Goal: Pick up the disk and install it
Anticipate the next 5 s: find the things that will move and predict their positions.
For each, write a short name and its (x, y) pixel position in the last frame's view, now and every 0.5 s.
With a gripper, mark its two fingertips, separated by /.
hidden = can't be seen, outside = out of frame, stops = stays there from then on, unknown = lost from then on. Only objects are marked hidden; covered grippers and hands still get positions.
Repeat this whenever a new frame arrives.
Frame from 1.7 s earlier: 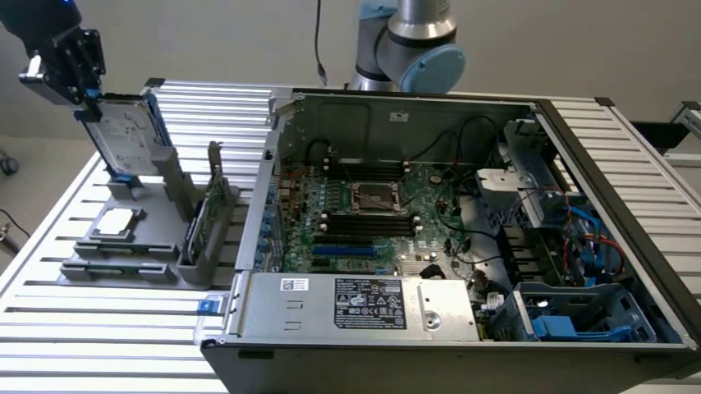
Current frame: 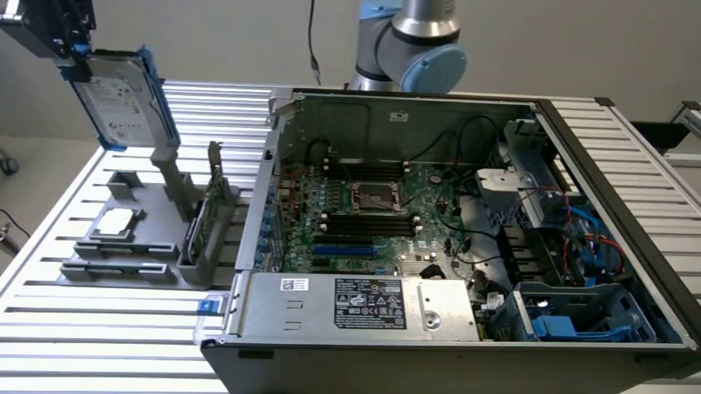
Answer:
hard disk in blue caddy: (123, 102) (131, 91) (140, 81) (150, 71) (160, 63) (170, 55) (184, 51) (198, 52) (212, 54) (225, 57) (239, 62)
gripper: (92, 71)/(84, 80) (97, 58)/(89, 67) (105, 46)/(96, 55) (114, 34)/(105, 43) (124, 23)/(116, 31) (136, 12)/(128, 20) (150, 4)/(142, 13) (164, 4)/(157, 13) (178, 6)/(171, 15) (192, 10)/(186, 18) (207, 14)/(201, 23)

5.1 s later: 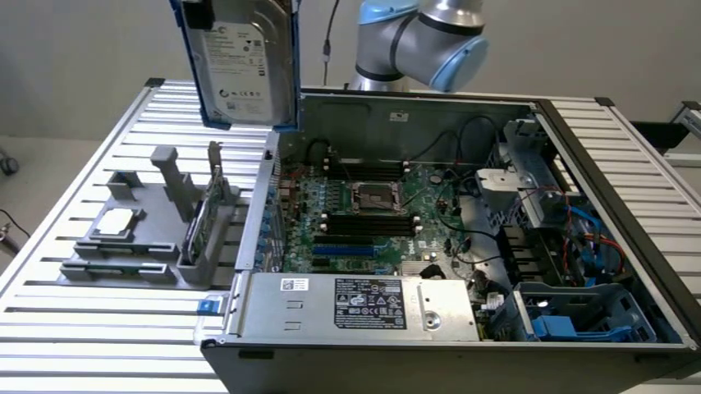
hard disk in blue caddy: (242, 63) (256, 69) (268, 75) (278, 81) (291, 90) (306, 99) (322, 109) (343, 120) (364, 131) (388, 142) (413, 153)
gripper: (210, 15)/(205, 24) (226, 20)/(220, 30) (234, 27)/(229, 38) (244, 35)/(240, 46) (256, 43)/(252, 55) (271, 52)/(267, 65) (288, 62)/(285, 76) (308, 72)/(306, 86) (330, 82)/(330, 97) (353, 93)/(354, 109) (377, 103)/(380, 121)

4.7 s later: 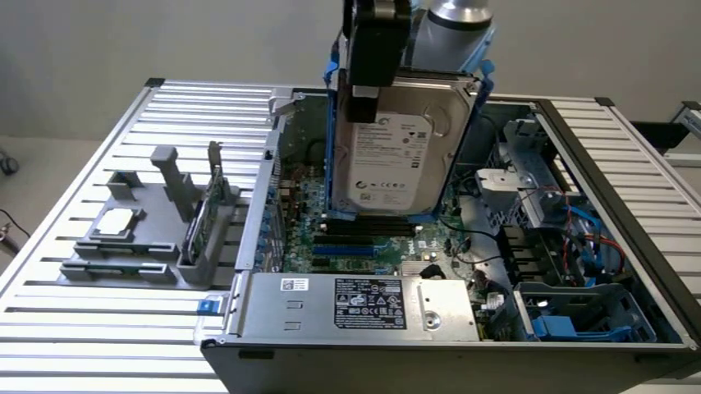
hard disk in blue caddy: (398, 147) (423, 158) (448, 169) (474, 180) (501, 191) (528, 202) (557, 213) (584, 222) (608, 230) (633, 236) (645, 237)
gripper: (363, 97)/(365, 114) (387, 108)/(391, 126) (413, 119)/(418, 138) (440, 131)/(447, 151) (468, 143)/(477, 165) (497, 156)/(508, 178) (527, 168)/(540, 192) (561, 180)/(576, 205) (593, 187)/(611, 212) (624, 189)/(644, 214) (641, 190)/(662, 216)

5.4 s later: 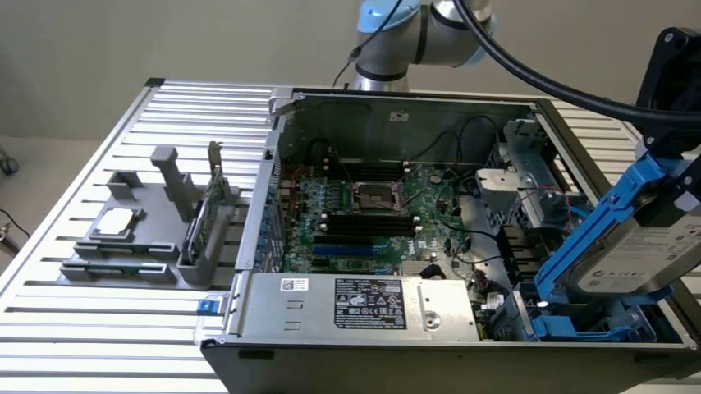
hard disk in blue caddy: (647, 238) (647, 236) (646, 235) (646, 235) (642, 238) (636, 241) (630, 245) (625, 248) (622, 251) stops
gripper: (640, 190)/(660, 215) (638, 188)/(659, 212) (638, 188)/(659, 212) (638, 188)/(659, 212) (637, 189)/(657, 213) (629, 195)/(648, 219) (626, 199)/(644, 223) (624, 204)/(642, 229) (622, 208)/(640, 233) stops

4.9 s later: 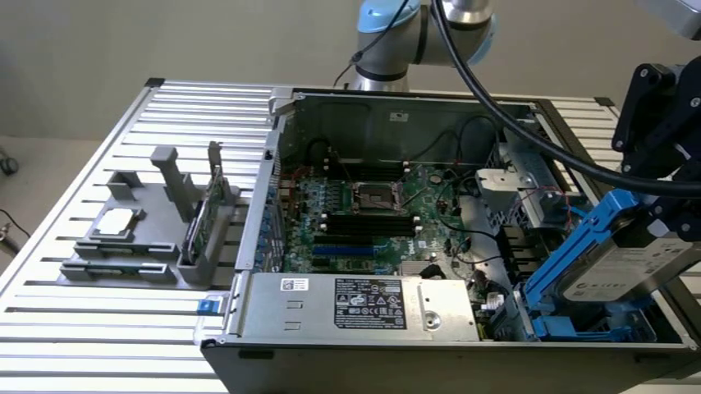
hard disk in blue caddy: (618, 254) (617, 255) (616, 256) (614, 257) (612, 260) (610, 261) (608, 262) (604, 266) (600, 270) (596, 274) (593, 278)
gripper: (619, 211)/(637, 237) (620, 212)/(637, 237) (619, 213)/(637, 238) (618, 216)/(635, 241) (618, 219)/(635, 245) (617, 220)/(633, 246) (616, 221)/(632, 247) (617, 225)/(633, 252) (615, 228)/(630, 255) stops

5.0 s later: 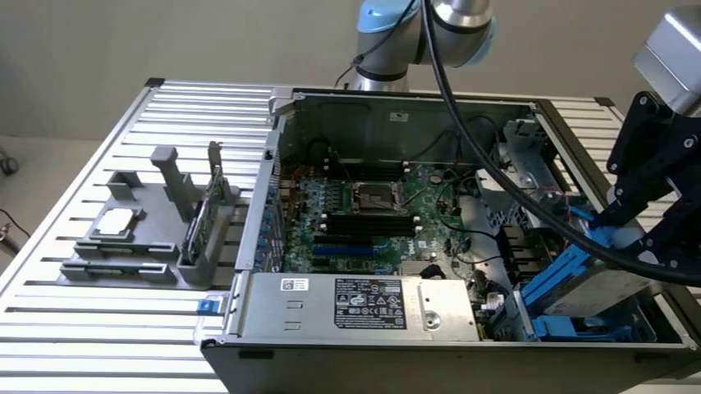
hard disk in blue caddy: (593, 278) (568, 301) (559, 311) stops
gripper: (611, 229)/(627, 259) (608, 222)/(632, 265) (607, 223)/(631, 266) (609, 226)/(632, 269) (613, 231)/(634, 270) (615, 246)/(624, 264) (609, 250)/(618, 267) (603, 254)/(611, 271) (597, 258)/(605, 274) (592, 261)/(600, 277) (589, 264)/(596, 280)

